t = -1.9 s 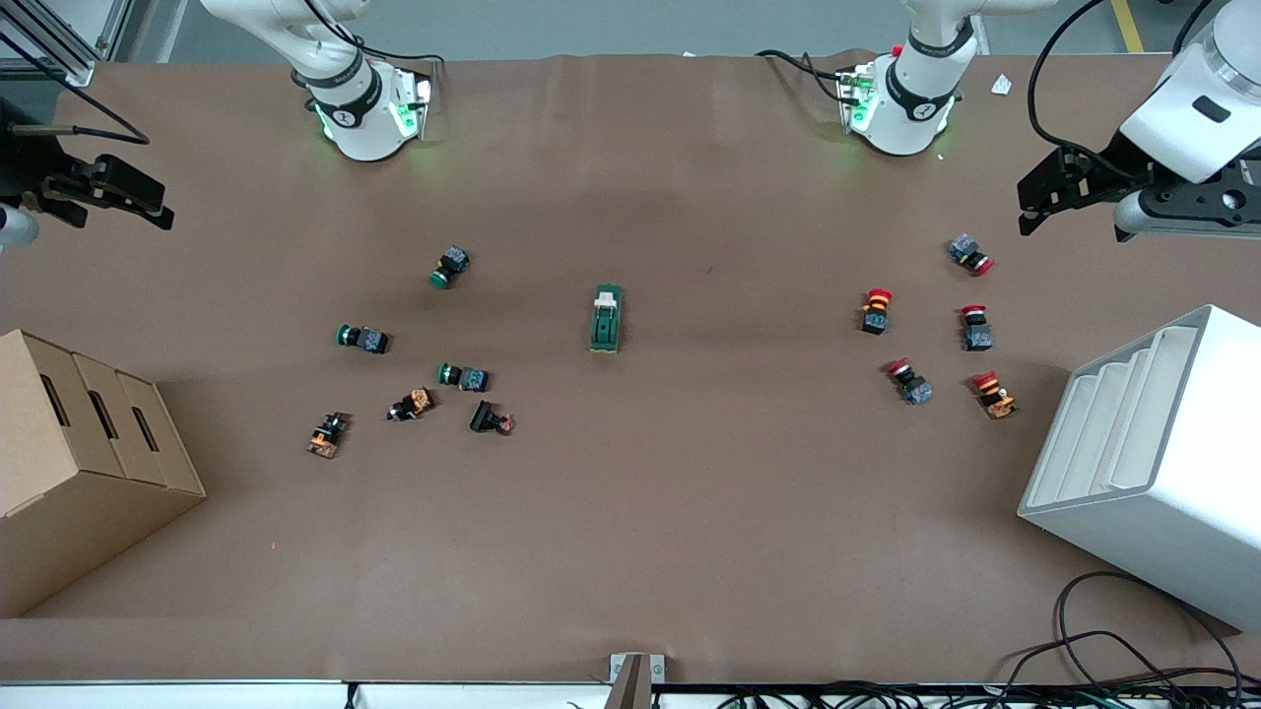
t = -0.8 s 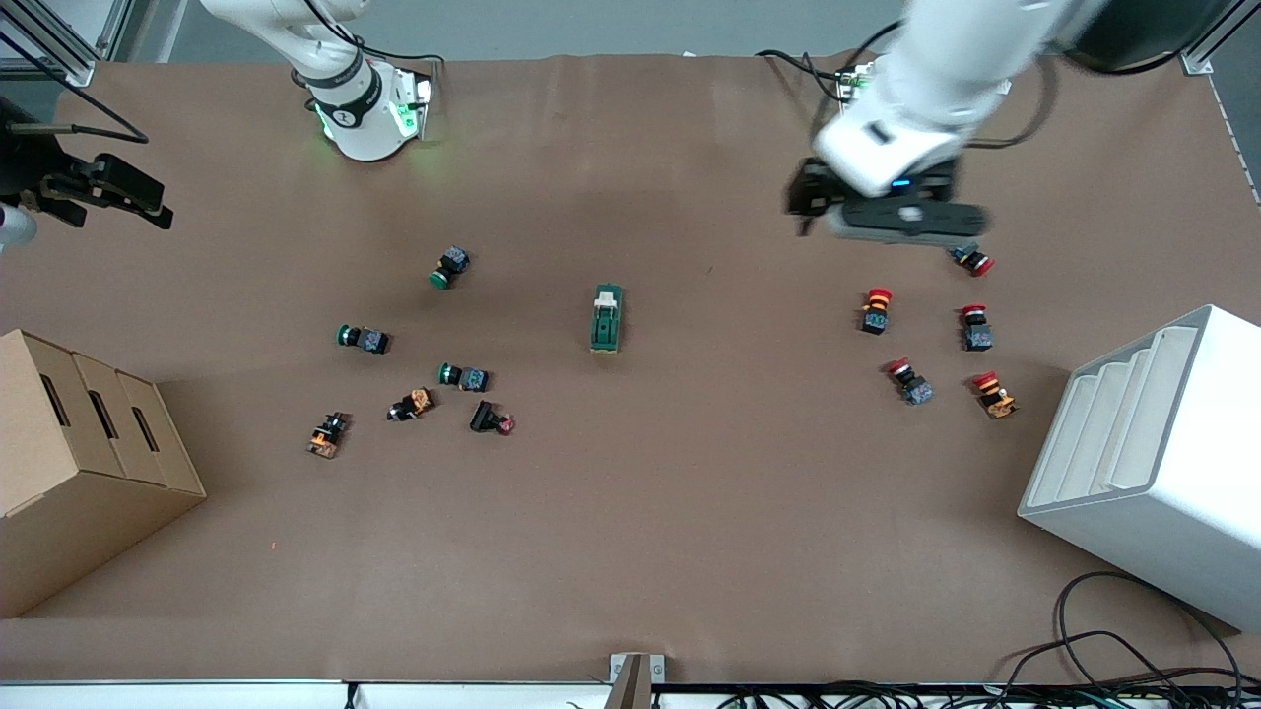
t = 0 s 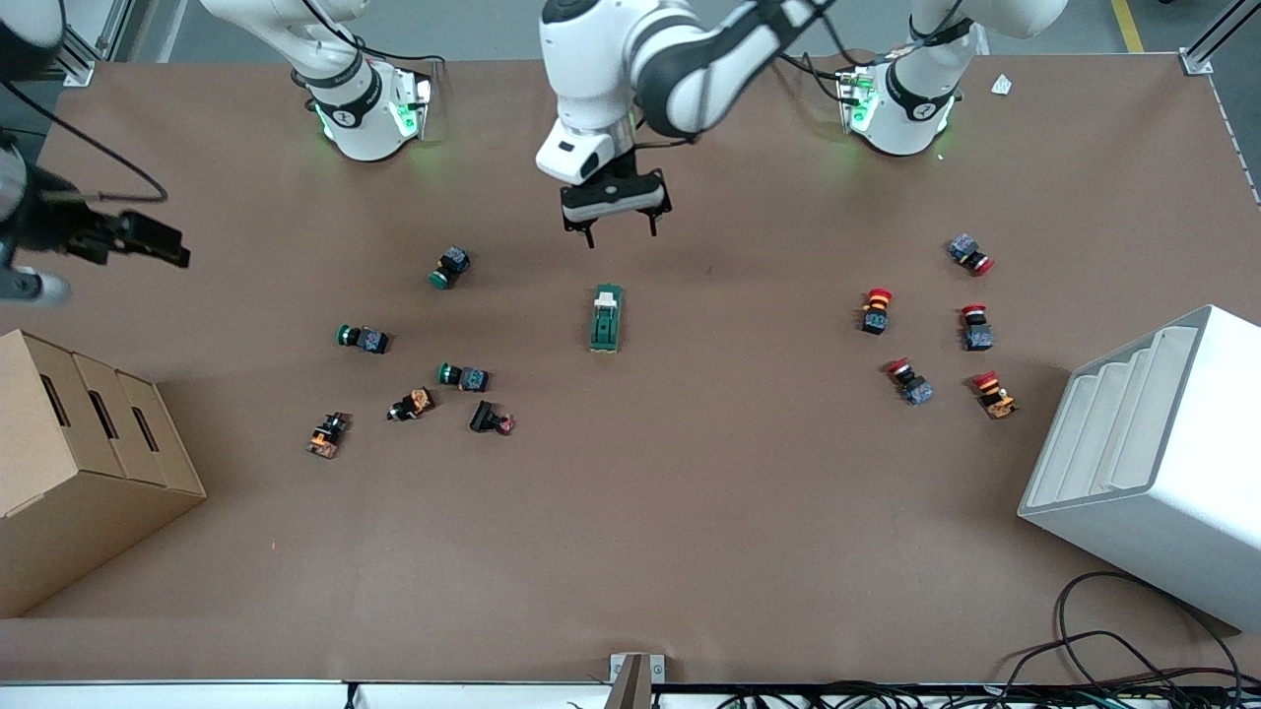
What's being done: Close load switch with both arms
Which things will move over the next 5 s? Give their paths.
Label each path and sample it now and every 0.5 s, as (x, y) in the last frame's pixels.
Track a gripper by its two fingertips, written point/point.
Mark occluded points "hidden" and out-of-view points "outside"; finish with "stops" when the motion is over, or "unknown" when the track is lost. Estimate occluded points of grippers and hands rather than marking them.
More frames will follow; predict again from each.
robot's left gripper: (593, 244)/(651, 233) (586, 246)/(637, 235) (588, 266)/(635, 264) (587, 276)/(632, 278) (580, 295)/(625, 300) (583, 306)/(627, 311) stops
robot's right gripper: (108, 256)/(184, 259) (139, 311)/(207, 314) (226, 309)/(283, 322) (363, 306)/(414, 334) (483, 308)/(526, 342) (528, 313)/(565, 348) (571, 288)/(604, 322) (599, 282)/(630, 315) (602, 294)/(632, 325) (604, 296)/(633, 329) (601, 319)/(629, 356)

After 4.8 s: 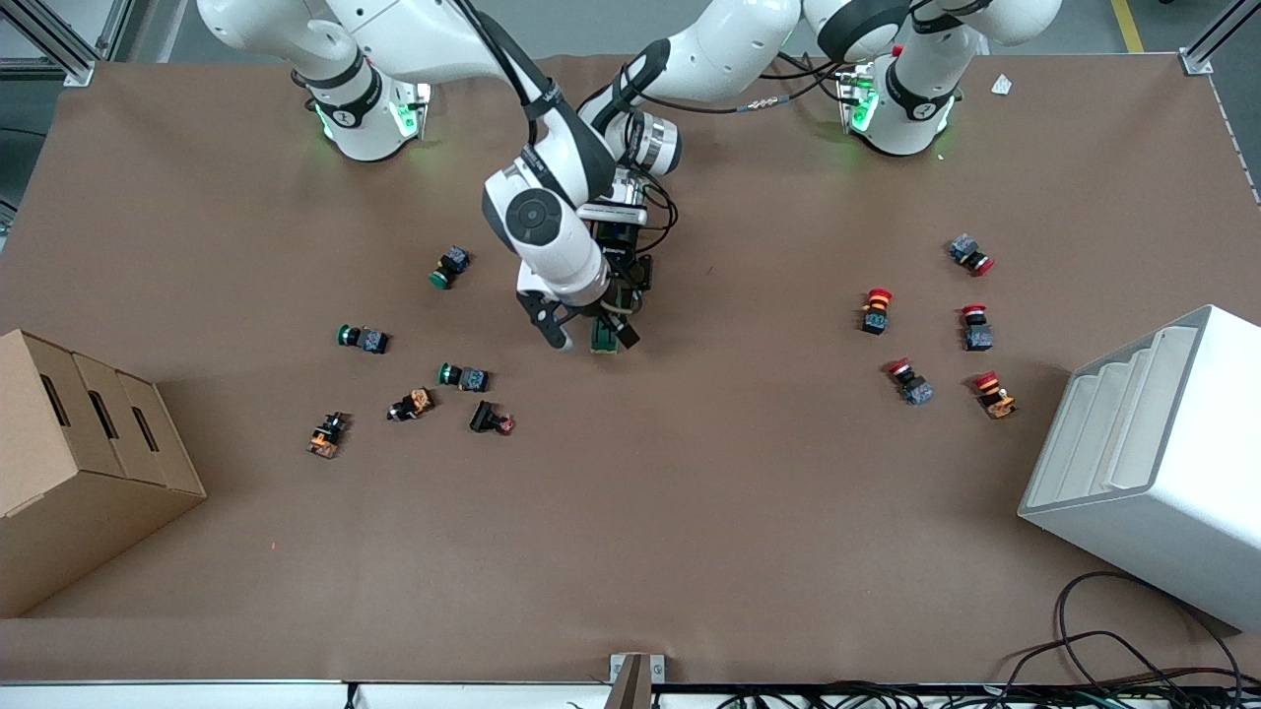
robot's right gripper: (602, 304)/(631, 339) (600, 321)/(629, 358) (607, 331)/(636, 368) (608, 333)/(636, 370) (606, 335)/(632, 374) (604, 336)/(629, 378) (565, 377)/(590, 422) (511, 386)/(548, 426) (320, 390)/(379, 413) (117, 371)/(192, 372) (89, 363)/(168, 358)

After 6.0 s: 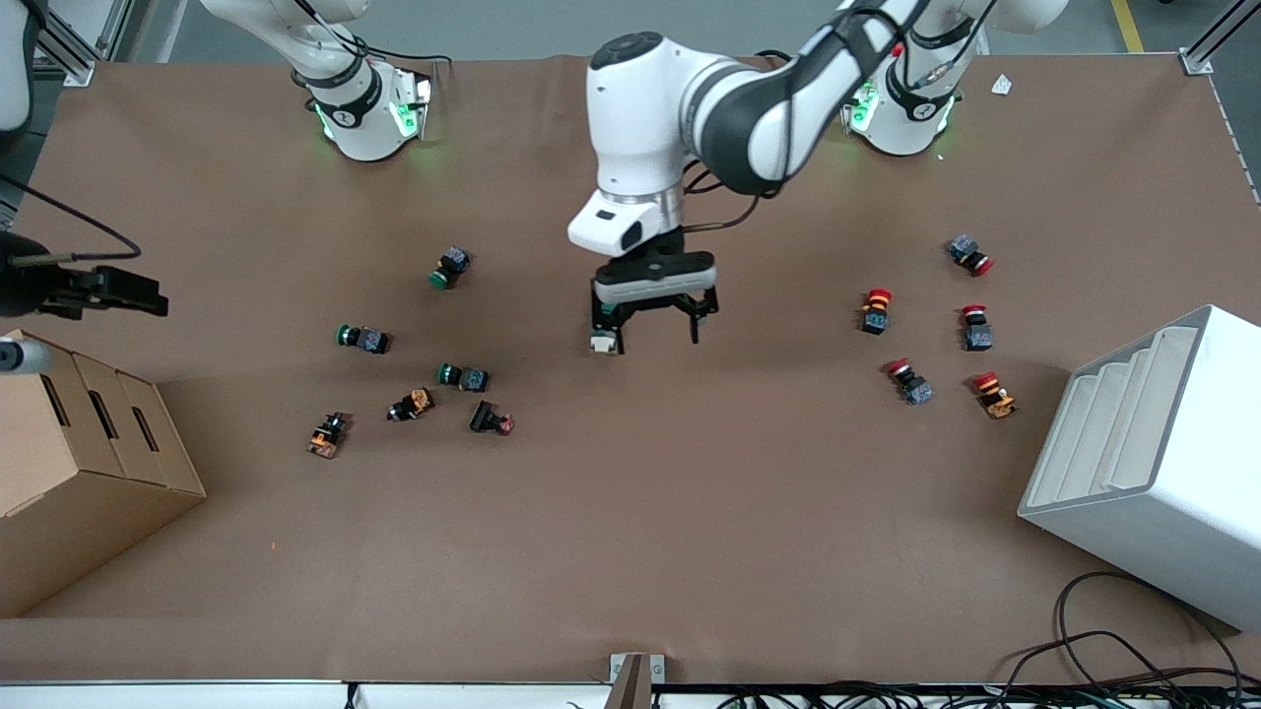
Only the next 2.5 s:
robot's left gripper: (621, 351)/(689, 341) (721, 357)/(796, 350) (835, 326)/(922, 323) (963, 292)/(1056, 300) (1009, 241)/(1097, 251) (1024, 230)/(1113, 240)
robot's right gripper: (83, 312)/(163, 309) (78, 270)/(159, 266) (68, 249)/(150, 245) (62, 217)/(145, 213) stops

